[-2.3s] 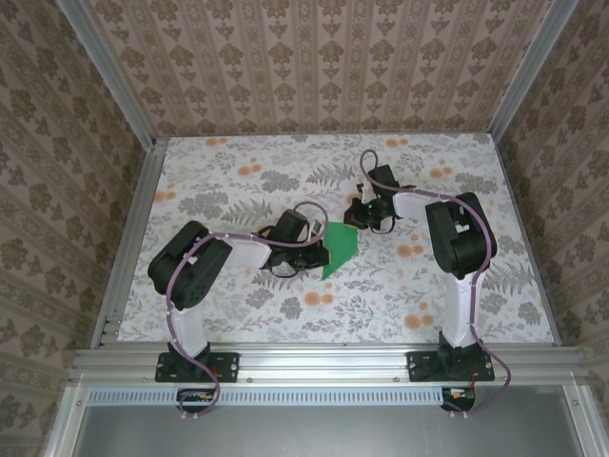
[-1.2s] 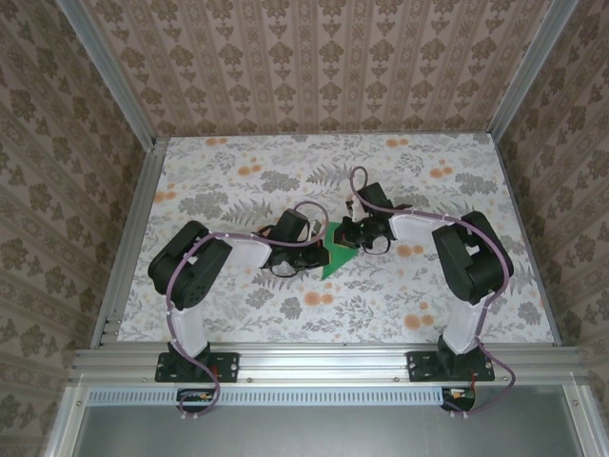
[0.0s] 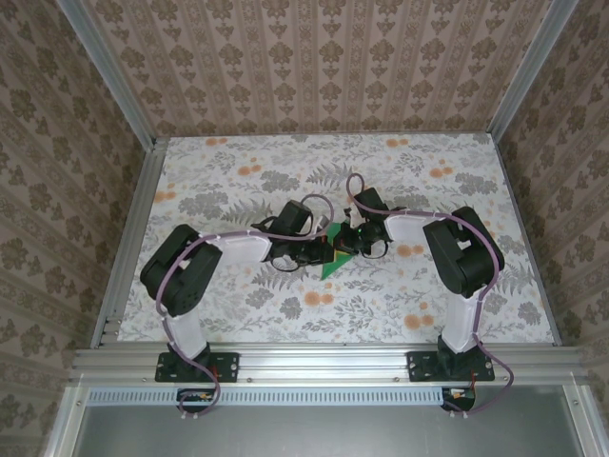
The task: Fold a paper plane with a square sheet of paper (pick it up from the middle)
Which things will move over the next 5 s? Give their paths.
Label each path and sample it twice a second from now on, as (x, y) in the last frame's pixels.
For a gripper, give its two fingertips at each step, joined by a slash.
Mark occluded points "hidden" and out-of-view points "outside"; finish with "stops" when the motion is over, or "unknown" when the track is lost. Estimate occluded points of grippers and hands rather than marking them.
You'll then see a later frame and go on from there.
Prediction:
robot's left gripper: (334, 259)/(334, 259) (331, 268)/(331, 268) (329, 270)/(330, 270) (327, 274)/(327, 274) (323, 280)/(324, 280) (317, 288)/(317, 288) (327, 262)/(327, 262) (325, 272)/(325, 272) (316, 293)/(317, 292) (296, 258)/(310, 253) (290, 249)/(310, 242)
robot's right gripper: (334, 250)/(334, 251) (333, 250)/(333, 250) (332, 250)/(333, 250) (331, 251)/(331, 251) (330, 252)/(330, 252) (330, 252)/(330, 252) (330, 252)/(330, 252) (330, 252)/(330, 253) (329, 252)/(331, 252) (336, 232)/(349, 237) (343, 238)/(355, 243)

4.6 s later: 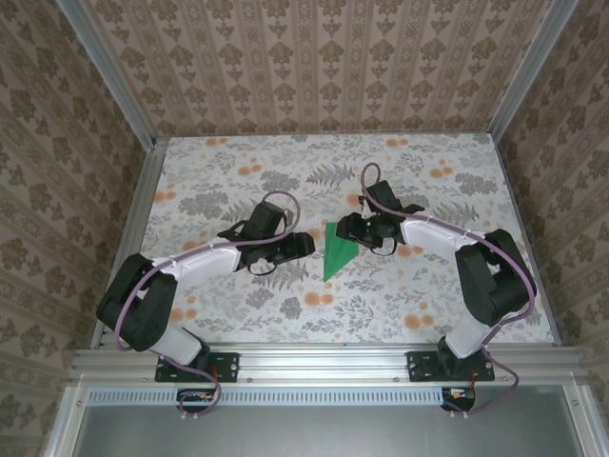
green folded paper: (339, 247) (338, 247) (338, 247) (337, 247) (335, 247) (332, 245) (328, 238) (325, 231) (322, 217) (322, 206) (320, 205)
robot's left gripper: (295, 253)/(311, 248) (290, 249)/(311, 241) (315, 240)/(326, 237) (329, 239)/(331, 239) (324, 250)/(325, 249) (322, 250)/(322, 250) (318, 248)/(321, 246) (303, 245)/(318, 234) (304, 230)/(320, 215) (306, 234)/(321, 218) (311, 220)/(319, 211)
robot's right gripper: (339, 233)/(352, 239) (342, 240)/(354, 245) (338, 237)/(349, 242) (336, 236)/(346, 241) (333, 237)/(343, 242) (329, 239)/(337, 243) (331, 240)/(332, 240) (326, 224)/(327, 225) (324, 206)/(325, 206) (325, 199)/(325, 200) (324, 197)/(324, 198)

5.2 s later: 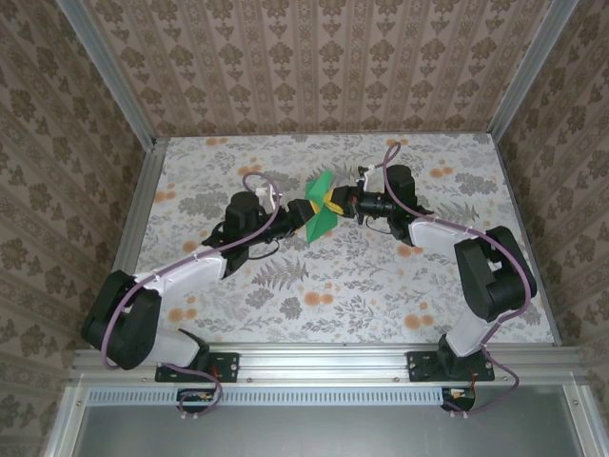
green folded paper: (320, 207) (320, 207) (294, 209) (289, 226) (284, 243) (290, 242) (290, 242) (291, 243) (299, 247) (315, 254) (318, 254)
robot's left gripper: (309, 216)/(317, 209) (311, 213)/(313, 211) (289, 216)/(291, 216) (269, 231)/(271, 231) (286, 243)/(294, 248) (276, 236)/(300, 236) (225, 255)/(250, 242) (223, 262)/(247, 247) (228, 261)/(251, 246) (242, 263)/(265, 250) (260, 266)/(283, 255)
robot's right gripper: (324, 199)/(324, 200) (324, 201)/(324, 203) (347, 204)/(361, 214) (371, 213)/(391, 223) (394, 215)/(414, 227) (373, 222)/(393, 231) (285, 253)/(299, 250) (281, 252)/(294, 250) (293, 255)/(304, 251) (317, 269)/(329, 265) (318, 257)/(328, 254)

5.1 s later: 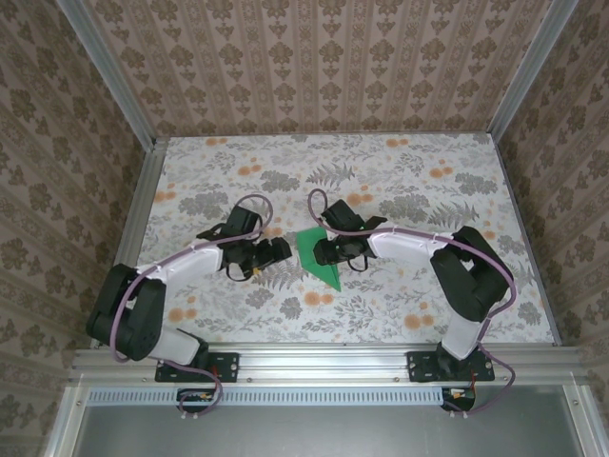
robot's left gripper: (264, 266)/(286, 255) (286, 265)/(304, 256) (305, 262)/(317, 254) (314, 253)/(324, 246) (313, 261)/(321, 256) (315, 260)/(316, 259) (312, 261)/(312, 261) (309, 262)/(309, 262) (312, 255)/(312, 255) (309, 256)/(311, 255) (296, 253)/(305, 246)
robot's right gripper: (319, 256)/(329, 254) (329, 251)/(335, 251) (331, 251)/(336, 251) (332, 251)/(336, 251) (331, 250)/(336, 251) (328, 247)/(338, 248) (340, 238)/(364, 235) (324, 271)/(340, 257) (313, 277)/(323, 264) (314, 266)/(320, 260) (313, 267)/(315, 264)

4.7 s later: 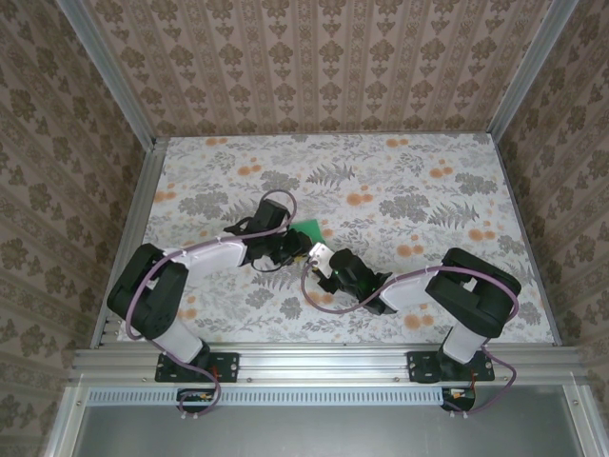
robot's left gripper: (304, 254)/(310, 249) (295, 253)/(303, 247) (302, 249)/(303, 248) (302, 249)/(303, 248) (300, 250)/(303, 249) (278, 246)/(293, 234) (277, 247)/(291, 237) (293, 247)/(302, 242) (303, 241)/(310, 238) stops
robot's right gripper: (316, 264)/(318, 261) (313, 267)/(315, 265) (312, 266)/(318, 259) (307, 261)/(313, 254) (307, 255)/(310, 251) (311, 251)/(312, 250) (315, 247)/(316, 247) (319, 247)/(319, 247) (321, 248)/(321, 248) (316, 240)/(316, 241) (313, 247)/(313, 247)

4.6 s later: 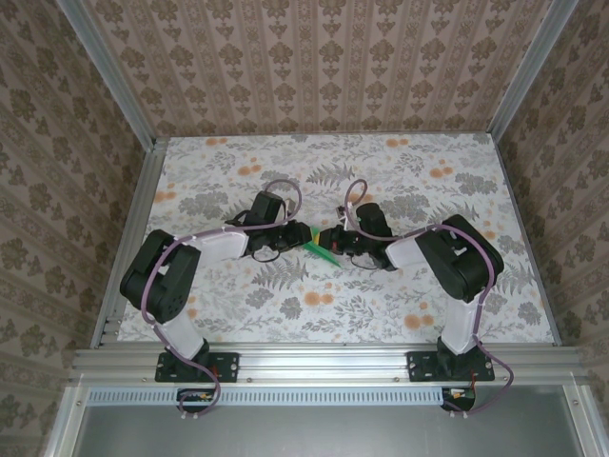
robot's right gripper: (315, 240)/(315, 241) (312, 248)/(313, 248) (314, 248)/(315, 249) (314, 247)/(314, 247) (314, 247)/(314, 247) (313, 247)/(316, 249) (318, 249)/(324, 251) (314, 252)/(321, 251) (314, 255)/(320, 254) (319, 250)/(319, 250) (320, 247)/(320, 247)

